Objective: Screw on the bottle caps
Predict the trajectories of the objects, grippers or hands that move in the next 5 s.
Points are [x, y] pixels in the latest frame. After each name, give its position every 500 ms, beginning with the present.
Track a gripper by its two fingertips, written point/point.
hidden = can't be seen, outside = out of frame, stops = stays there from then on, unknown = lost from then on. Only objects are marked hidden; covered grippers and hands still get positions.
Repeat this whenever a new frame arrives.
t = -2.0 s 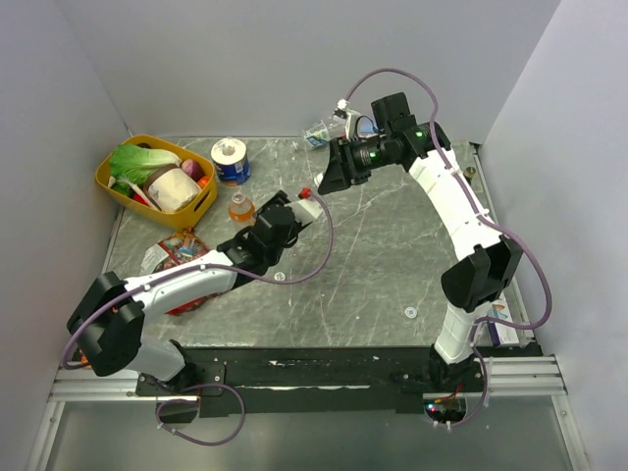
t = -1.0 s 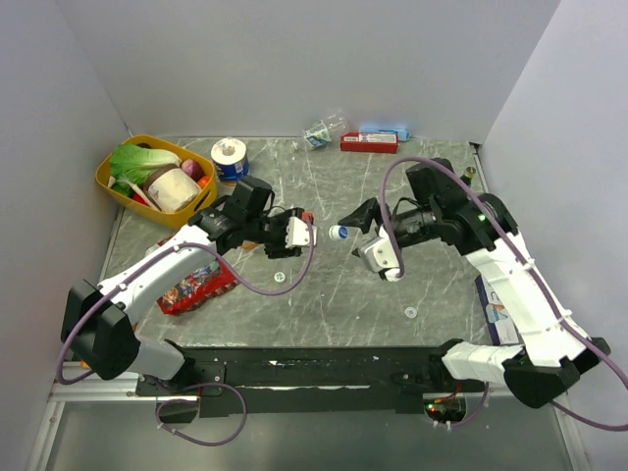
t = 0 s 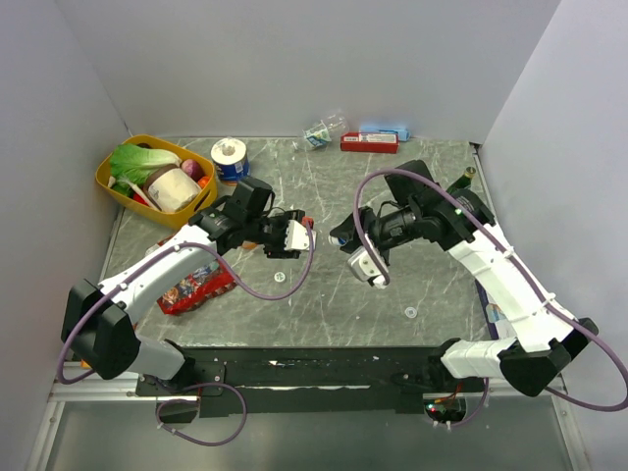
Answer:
small clear bottle: [315, 237] [310, 228] [310, 212] [311, 194] [314, 227] [312, 243] [311, 243] [309, 243] [308, 226] [315, 204] [317, 185]
blue and white bottle cap: [339, 239] [330, 222] hidden hidden [335, 222] [334, 244] [334, 244] [332, 243] [327, 227] hidden hidden
robot's left gripper: [304, 232]/[301, 252] [304, 226]/[304, 246] [289, 183]/[304, 197] [288, 186]/[301, 200] [298, 231]/[297, 251] [303, 238]/[299, 258] [303, 238]/[299, 258] [301, 238]/[297, 258] [298, 221]/[304, 240] [295, 199]/[311, 212] [293, 197]/[311, 205]
robot's right gripper: [340, 248]/[331, 235] [334, 235]/[328, 223] [324, 187]/[329, 177] [325, 169]/[341, 160] [353, 247]/[346, 212] [344, 254]/[331, 233] [337, 258]/[325, 243] [329, 252]/[322, 241] [320, 226]/[318, 212] [318, 183]/[324, 175] [317, 162]/[326, 159]

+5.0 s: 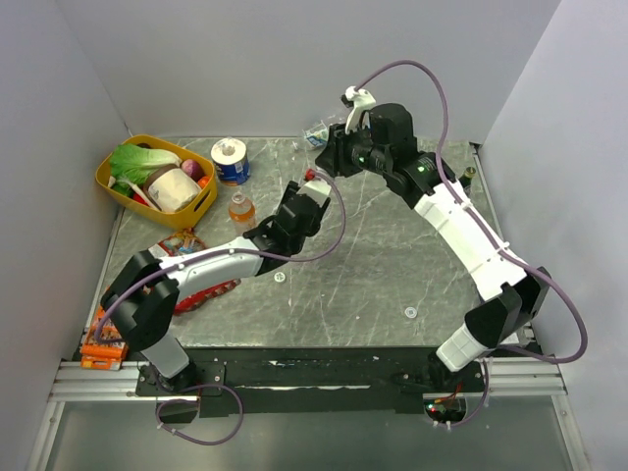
small clear bottle: [318, 185] [301, 183] [312, 200] [312, 200] [310, 197] [364, 192] [384, 198] [391, 199] [394, 199] [394, 199] hidden
blue and white bottle cap: hidden [305, 164] [323, 183] hidden [319, 180] hidden hidden hidden hidden [395, 189] hidden
robot's left gripper: [293, 196]/[311, 204] [288, 208]/[303, 217] [317, 224]/[324, 240] [318, 225]/[324, 242] [315, 221]/[325, 242] [301, 214]/[319, 238] [311, 191]/[331, 216] [310, 192]/[330, 217] [311, 189]/[330, 215] [298, 166]/[322, 190] [175, 128]/[217, 135]
robot's right gripper: [317, 162]/[327, 159] [330, 159]/[345, 142] [320, 187]/[329, 166] [311, 187]/[316, 175] [311, 183]/[315, 175] [366, 179]/[372, 172] [376, 184]/[382, 178] [376, 192]/[389, 182] [374, 196]/[390, 183] [371, 175]/[394, 156] [268, 175]/[284, 148]

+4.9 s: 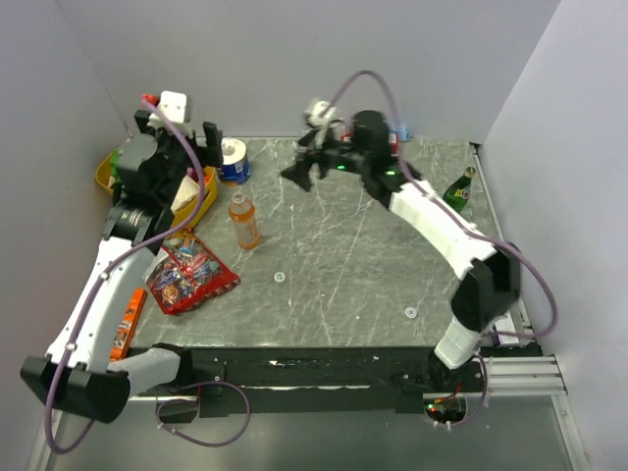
orange drink bottle: [244, 221] [244, 221] [244, 221] [244, 221] [268, 215] [315, 175] [307, 178] [304, 181] [303, 183] [260, 187] [204, 167]
robot's left gripper: [180, 123]/[222, 131] [155, 153]/[196, 155] [158, 159]/[198, 162] [159, 163]/[200, 166] [191, 165]/[225, 179] [271, 182]/[282, 209] [307, 189]/[312, 216] [315, 190]/[317, 213] [311, 198]/[314, 214] [259, 195]/[271, 210] [203, 182]/[222, 191]
robot's right gripper: [282, 171]/[298, 143] [235, 191]/[250, 167] [224, 202]/[236, 177] [227, 200]/[232, 190] [252, 190]/[255, 182] [304, 147]/[306, 137] [298, 144]/[299, 136] [296, 145]/[297, 136] [311, 141]/[322, 116] [338, 189]/[339, 164] [295, 264]/[280, 252]

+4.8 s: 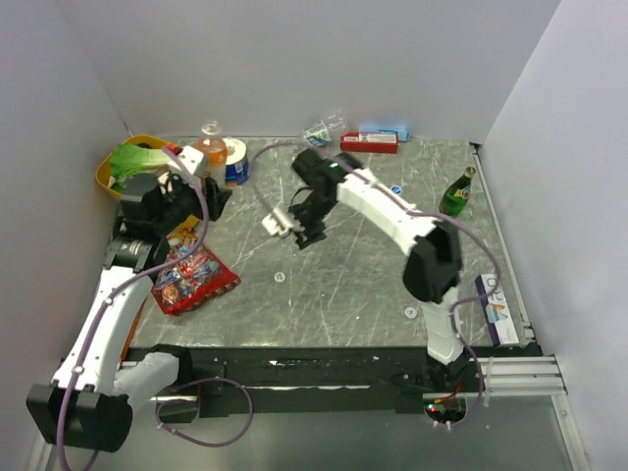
orange drink bottle: [210, 165] [192, 171] [190, 176] [191, 178] [191, 179] [192, 180] [208, 189] [247, 216] [289, 247] stops
robot's left gripper: [213, 181]/[232, 191] [196, 189]/[216, 197] [196, 194]/[215, 201] [197, 196]/[216, 203] [198, 198]/[217, 205] [198, 198]/[217, 205] [207, 202]/[224, 211] [249, 226]/[256, 242] [284, 250]/[283, 270] [295, 249]/[295, 270] [297, 251]/[298, 272]
robot's right gripper: [301, 250]/[289, 235] [293, 275]/[276, 267] [288, 279]/[274, 273] [286, 279]/[273, 274] [286, 280]/[274, 275] [286, 281]/[276, 277] [286, 282]/[278, 278] [325, 227]/[320, 217] [328, 232]/[322, 221] [318, 241]/[311, 230] [316, 244]/[309, 234]

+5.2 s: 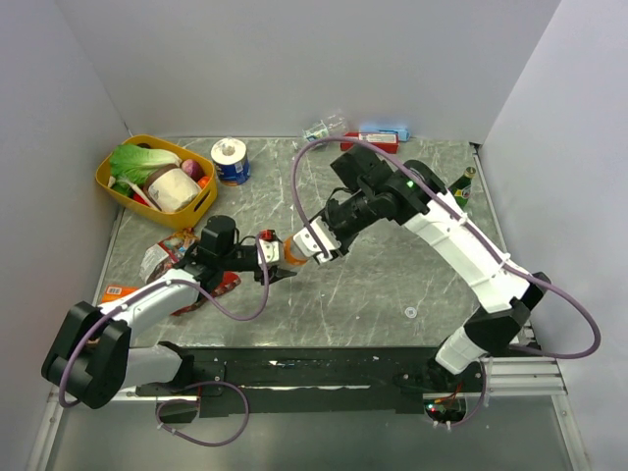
orange drink bottle: [289, 253] [288, 248] [286, 243] [285, 235] [283, 231] [282, 227] [283, 225] [289, 232] [297, 266] stops
white bottle cap: hidden hidden [301, 226] [296, 216] [293, 209] [292, 205] [293, 204] [299, 212] [315, 255] [316, 263] [316, 262]
robot's left gripper: [295, 253]/[297, 273] [295, 247]/[297, 267] [289, 243]/[296, 262] [287, 237]/[296, 255] [285, 232]/[295, 248] [285, 230]/[296, 246] [287, 226]/[298, 242] [293, 234]/[301, 251] [302, 270]/[301, 290] stops
robot's right gripper: [315, 246]/[307, 235] [312, 241]/[305, 230] [305, 232]/[301, 221] [297, 221]/[296, 210] [293, 214]/[293, 203] [293, 216]/[294, 203] [296, 226]/[296, 206] [328, 236]/[331, 203] [344, 251]/[324, 221] [321, 261]/[298, 241] [329, 268]/[309, 250]

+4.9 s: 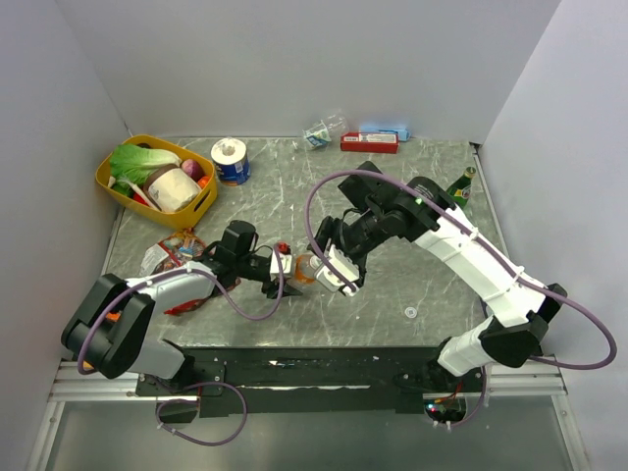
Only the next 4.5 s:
orange drink bottle: [297, 269] [297, 269] [297, 269] [299, 267] [301, 260] [304, 251] [306, 239] [308, 236] [306, 249] [301, 265]
white bottle cap: [316, 262] hidden hidden hidden hidden [317, 230] [315, 220] hidden [320, 241] [318, 256]
robot's left gripper: [305, 274]/[302, 294] [305, 274]/[303, 293] [305, 273]/[303, 293] [304, 271]/[303, 290] [304, 264]/[305, 283] [307, 257]/[311, 275] [305, 246]/[314, 262] [303, 246]/[313, 260] [307, 262]/[311, 279] [303, 274]/[298, 292]
robot's right gripper: [329, 267]/[309, 249] [327, 268]/[309, 252] [324, 267]/[311, 256] [323, 264]/[314, 254] [320, 257]/[313, 246] [317, 239]/[316, 227] [310, 223]/[313, 214] [306, 220]/[312, 210] [324, 213]/[329, 179] [341, 271]/[325, 243]

